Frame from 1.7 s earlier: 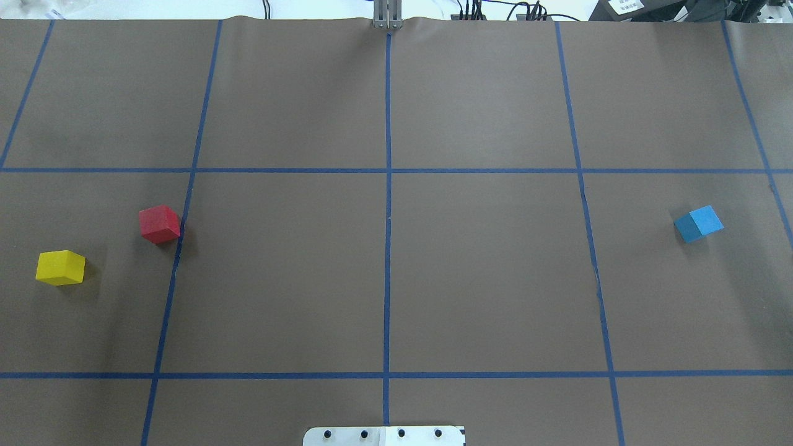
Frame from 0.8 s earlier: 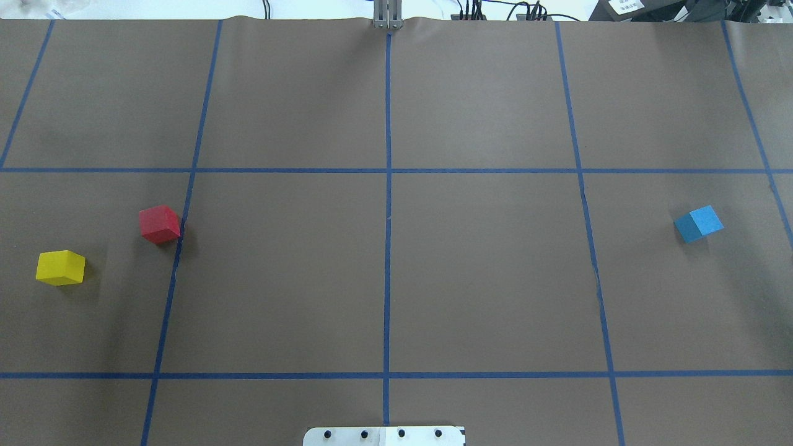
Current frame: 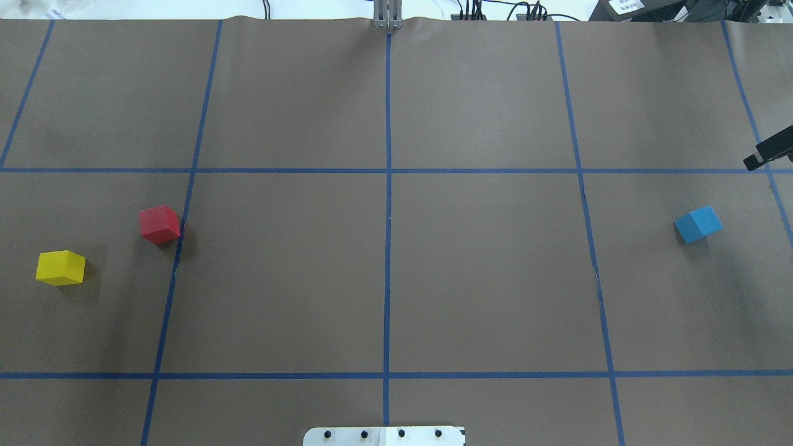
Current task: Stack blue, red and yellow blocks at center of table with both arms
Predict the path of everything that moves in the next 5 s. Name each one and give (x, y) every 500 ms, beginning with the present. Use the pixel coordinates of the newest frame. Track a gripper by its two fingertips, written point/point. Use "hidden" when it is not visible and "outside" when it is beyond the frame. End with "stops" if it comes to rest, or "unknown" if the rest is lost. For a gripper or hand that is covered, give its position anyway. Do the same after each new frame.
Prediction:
blue block: (698, 224) (698, 224) (698, 224) (698, 224) (697, 220) (685, 198) (579, 163) (464, 169) (398, 199) (391, 209) (389, 215)
robot's right gripper: (734, 178)/(772, 169) (695, 212)/(733, 201) (690, 223)/(728, 213) (678, 228)/(715, 217) (675, 223)/(699, 215) (662, 186)/(685, 180) (560, 143)/(586, 139) (421, 161)/(448, 162) (384, 191)/(410, 192) (379, 201)/(404, 202) (375, 206)/(403, 207)

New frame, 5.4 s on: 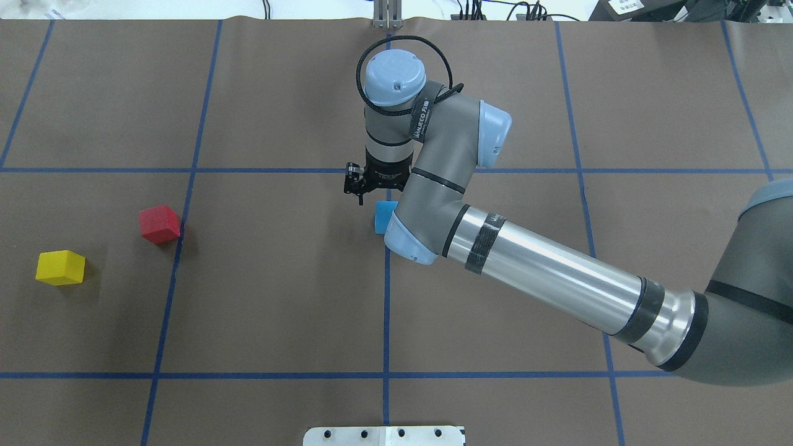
red block: (160, 224) (160, 224) (160, 224) (160, 224) (160, 224) (161, 224) (206, 218) (277, 209) (347, 199) (381, 194) (385, 196)
robot's left gripper: outside outside (61, 178)/(113, 166) (119, 211)/(167, 198) (132, 222)/(179, 210) (141, 223)/(180, 214) (146, 218)/(173, 214) (206, 188)/(237, 187) (337, 190)/(367, 191) (370, 184)/(398, 188) (373, 192)/(400, 195)
robot's right gripper: (365, 200)/(410, 202) (394, 148)/(441, 153) (473, 119)/(519, 120) (500, 122)/(546, 121) (504, 124)/(550, 123) (504, 124)/(550, 123) (503, 123)/(549, 122) (509, 125)/(556, 124) (547, 128)/(595, 128) (599, 128)/(647, 128) (610, 128)/(658, 128)

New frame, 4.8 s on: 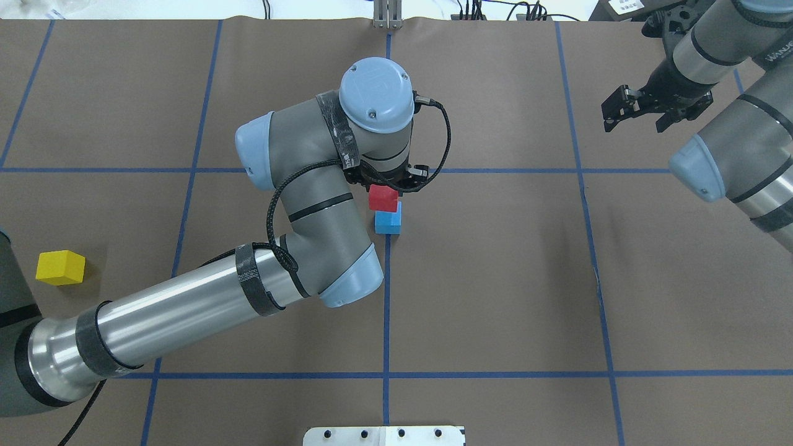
robot's left gripper: (372, 189)/(399, 193) (375, 194)/(402, 197) (372, 194)/(404, 197) (367, 187)/(415, 191) (282, 186)/(337, 194) (104, 196)/(157, 207) (36, 216)/(81, 226) (16, 228)/(63, 236) (10, 230)/(59, 235) (19, 234)/(68, 238) (24, 244)/(73, 248)

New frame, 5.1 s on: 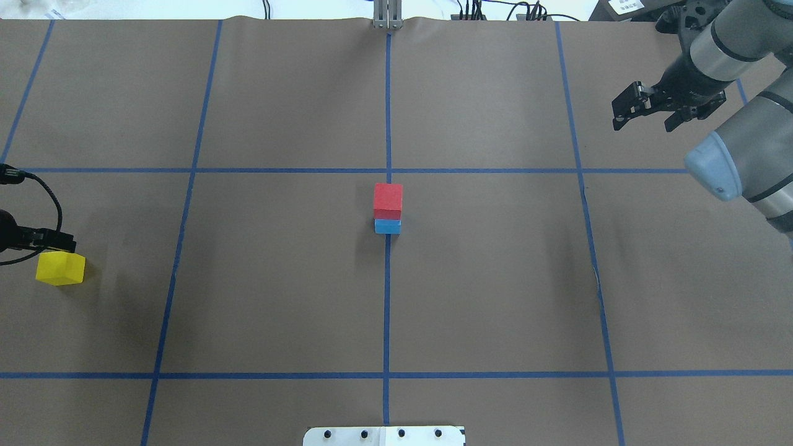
yellow block: (61, 268) (61, 268) (68, 264) (127, 234) (186, 204) (255, 178) (354, 173) (386, 172) (391, 175) (390, 178) (389, 185)
robot's left gripper: (25, 247)/(73, 250) (29, 257)/(77, 261) (35, 261)/(78, 264) (38, 266)/(67, 268) (93, 229)/(125, 231) (242, 171)/(277, 175) (343, 173)/(377, 177) (373, 168)/(404, 171) (378, 172)/(408, 174) (377, 175)/(407, 177) (375, 183)/(405, 186)

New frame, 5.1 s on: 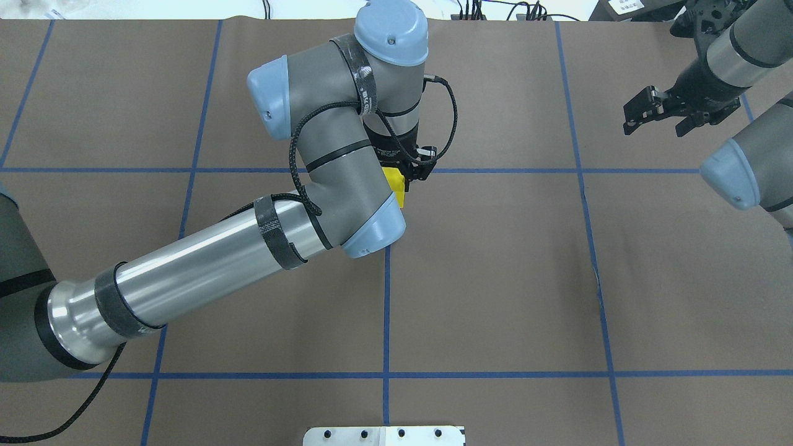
robot's left gripper: (375, 184)/(404, 187) (372, 184)/(404, 187) (363, 179)/(413, 183) (302, 151)/(358, 158) (76, 144)/(133, 156) outside outside outside outside outside outside
robot's right gripper: (627, 131)/(676, 132) (627, 131)/(675, 132) (627, 130)/(675, 132) (631, 120)/(680, 121) (648, 109)/(698, 110) (741, 131)/outside outside outside outside outside outside

